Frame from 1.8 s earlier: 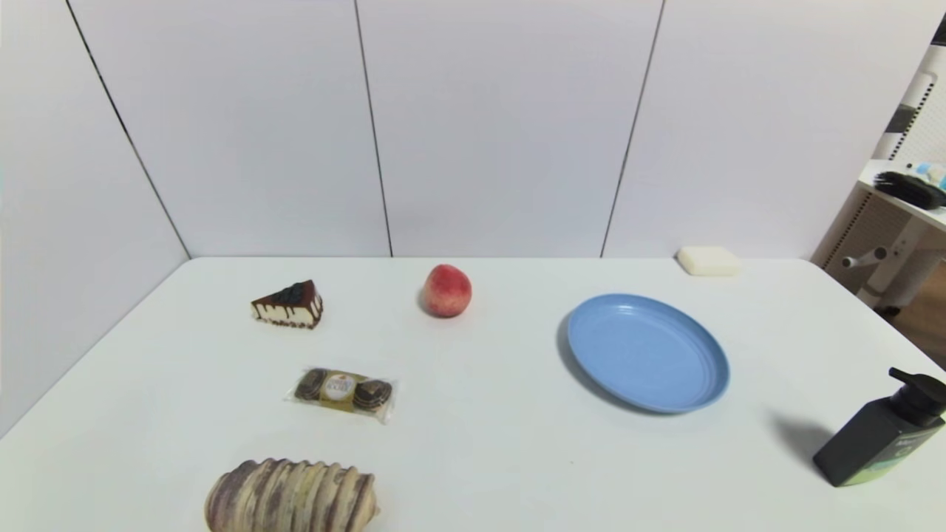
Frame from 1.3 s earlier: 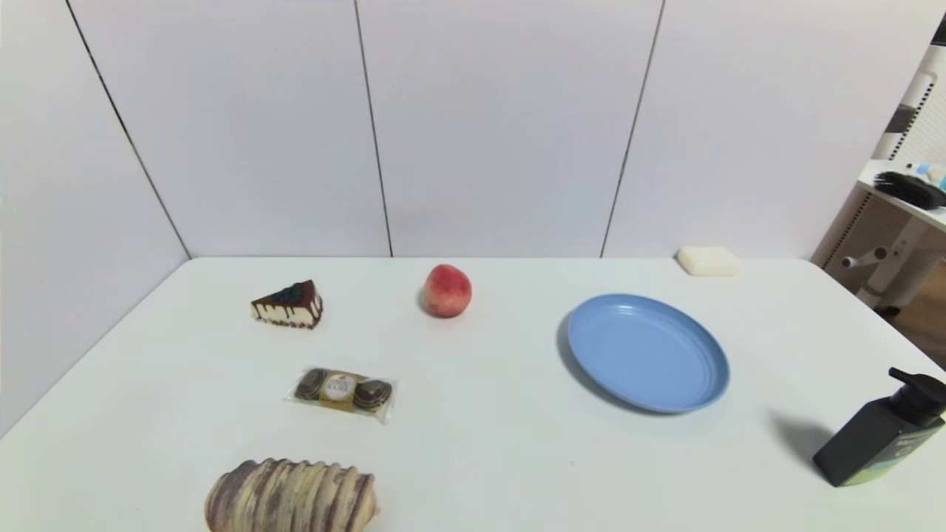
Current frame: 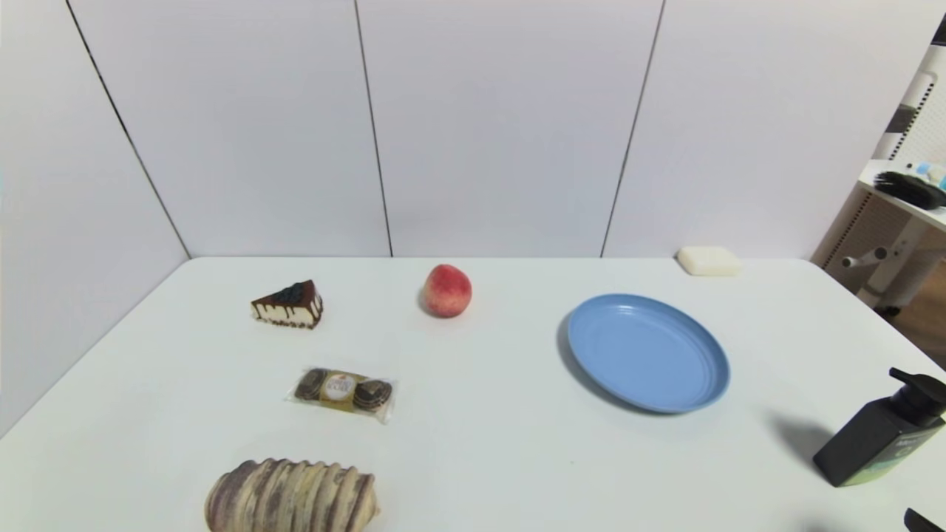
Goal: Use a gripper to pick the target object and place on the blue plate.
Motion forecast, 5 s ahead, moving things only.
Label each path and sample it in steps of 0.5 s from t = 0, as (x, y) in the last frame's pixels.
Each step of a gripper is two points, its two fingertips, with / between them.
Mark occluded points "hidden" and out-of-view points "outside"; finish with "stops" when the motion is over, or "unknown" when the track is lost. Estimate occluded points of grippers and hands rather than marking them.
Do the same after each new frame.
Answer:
black robot gripper: (906, 513)/(945, 502) (881, 482)/(945, 472) (874, 470)/(945, 459) (869, 460)/(945, 448) (863, 449)/(945, 436) (907, 412)/(945, 400) outside outside outside outside (934, 423)/(945, 412)

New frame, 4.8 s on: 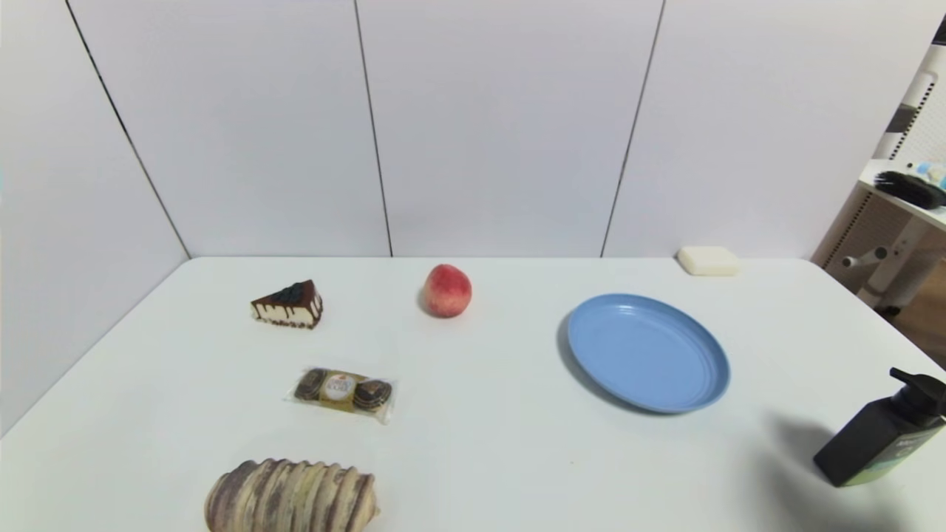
black pump bottle: (881, 433) (881, 433) (881, 433) (881, 433) (881, 433) (881, 433) (881, 433) (881, 433) (880, 432) (870, 425) (859, 409)
black robot gripper: (939, 400)/(945, 390) (925, 456)/(945, 444) (903, 495)/(945, 479) (874, 481)/(945, 465) (860, 448)/(945, 434) (841, 434)/(931, 423) (824, 432)/(914, 421) (810, 424)/(900, 414) (806, 415)/(889, 405) (815, 410)/(878, 404) (805, 396)/(868, 390)

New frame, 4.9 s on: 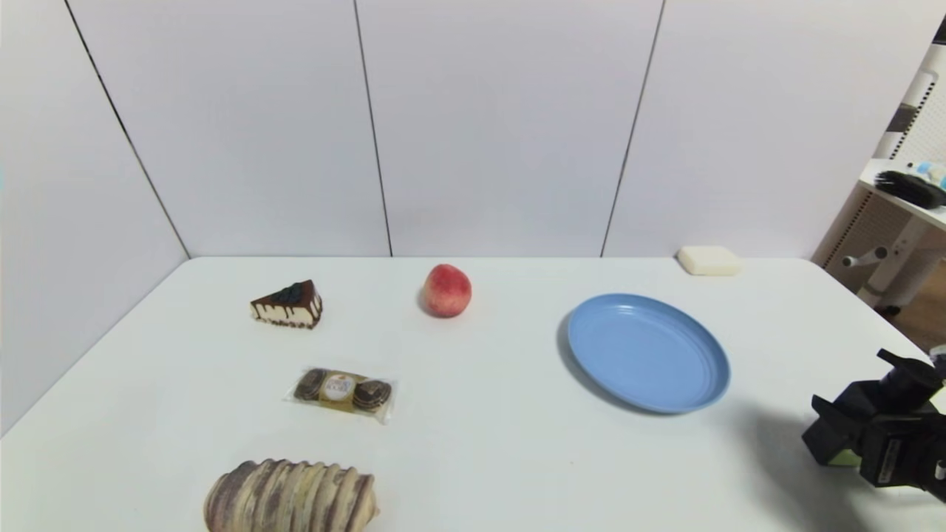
black pump bottle: (868, 414) (805, 375) (743, 336) (683, 300) (661, 302) (652, 307) stops
black robot gripper: (813, 400)/(877, 395) (755, 366)/(813, 357) (697, 331)/(749, 319) (642, 299)/(687, 284) (623, 302)/(666, 286) (615, 307)/(663, 288) (614, 309)/(669, 285) (639, 308)/(696, 281) (713, 315)/(767, 286) (822, 329)/(870, 305) (905, 375)/(945, 354)

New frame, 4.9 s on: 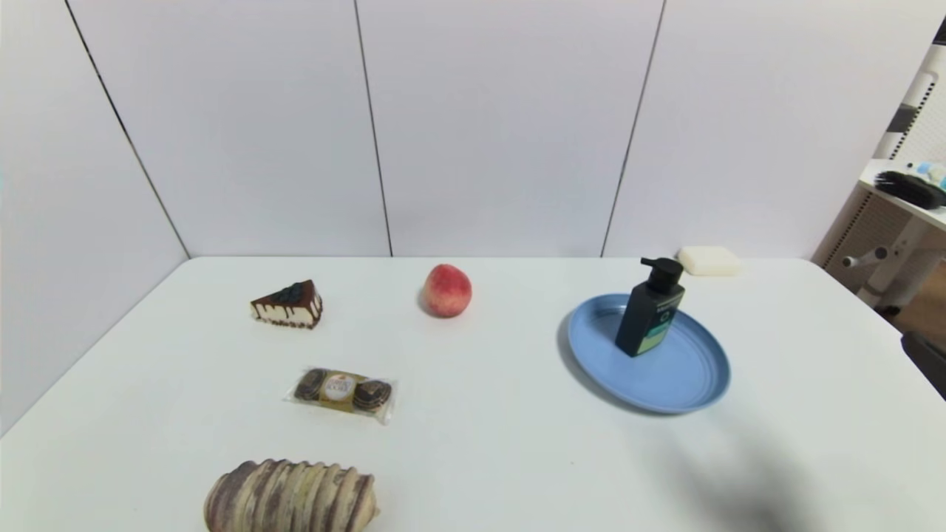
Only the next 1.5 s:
black robot gripper: (902, 340)/(945, 318) (914, 470)/(945, 455) outside outside

